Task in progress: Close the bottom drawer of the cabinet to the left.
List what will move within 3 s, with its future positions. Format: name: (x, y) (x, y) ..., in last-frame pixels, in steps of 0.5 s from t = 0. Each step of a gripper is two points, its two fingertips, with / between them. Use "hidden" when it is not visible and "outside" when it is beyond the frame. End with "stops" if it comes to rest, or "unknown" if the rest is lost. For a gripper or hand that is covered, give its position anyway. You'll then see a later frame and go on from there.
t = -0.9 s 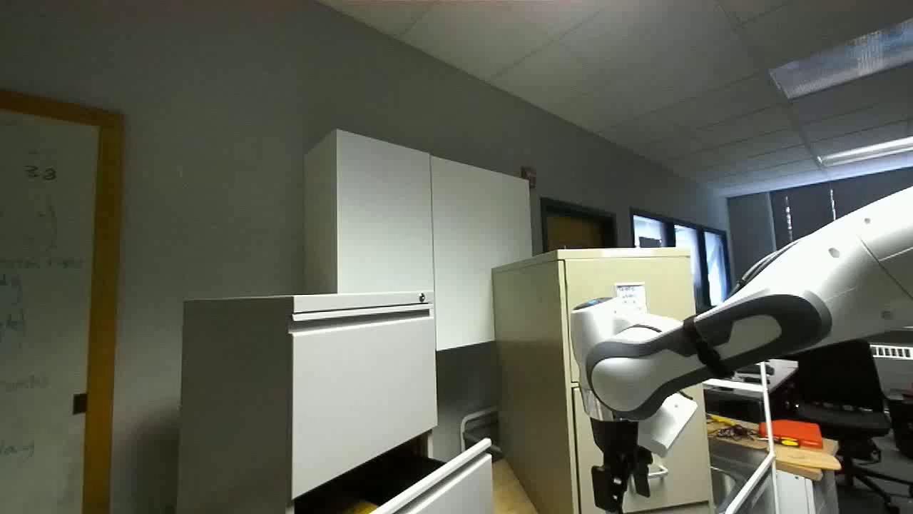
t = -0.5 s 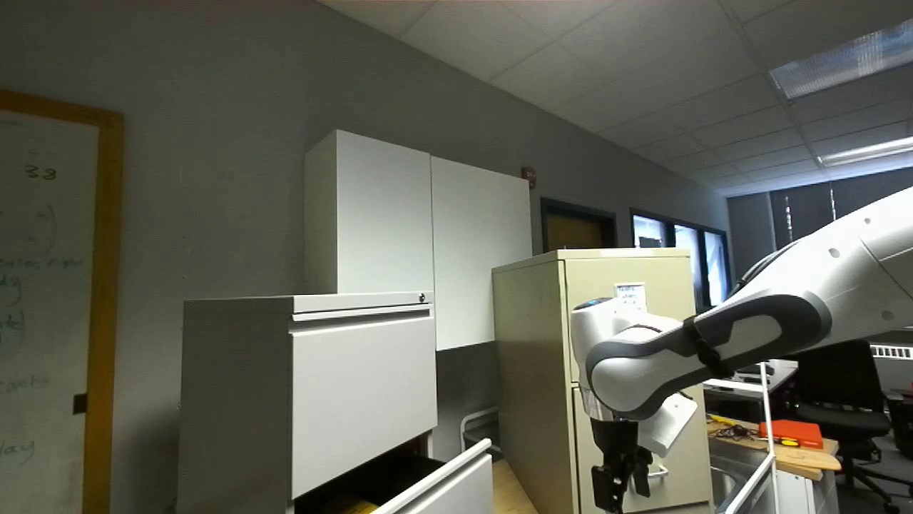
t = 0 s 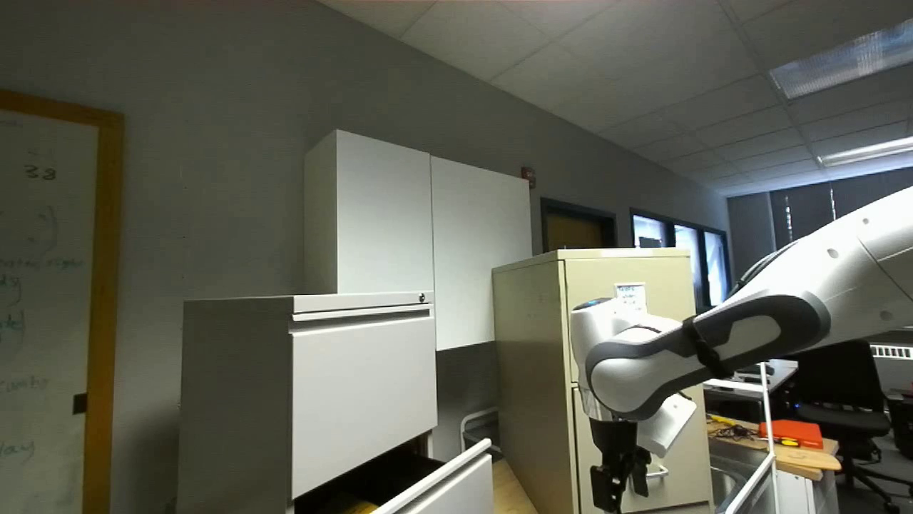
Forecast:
gray cabinet drawer: (425, 490) (425, 490) (425, 490) (425, 490) (422, 490) (409, 488) (401, 487)
gripper: (642, 495)/outside (607, 485)/(587, 509) (555, 478)/(549, 484) (509, 463)/(509, 463) (476, 466)/(475, 466) (455, 463)/(455, 463) (434, 457)/(434, 457)

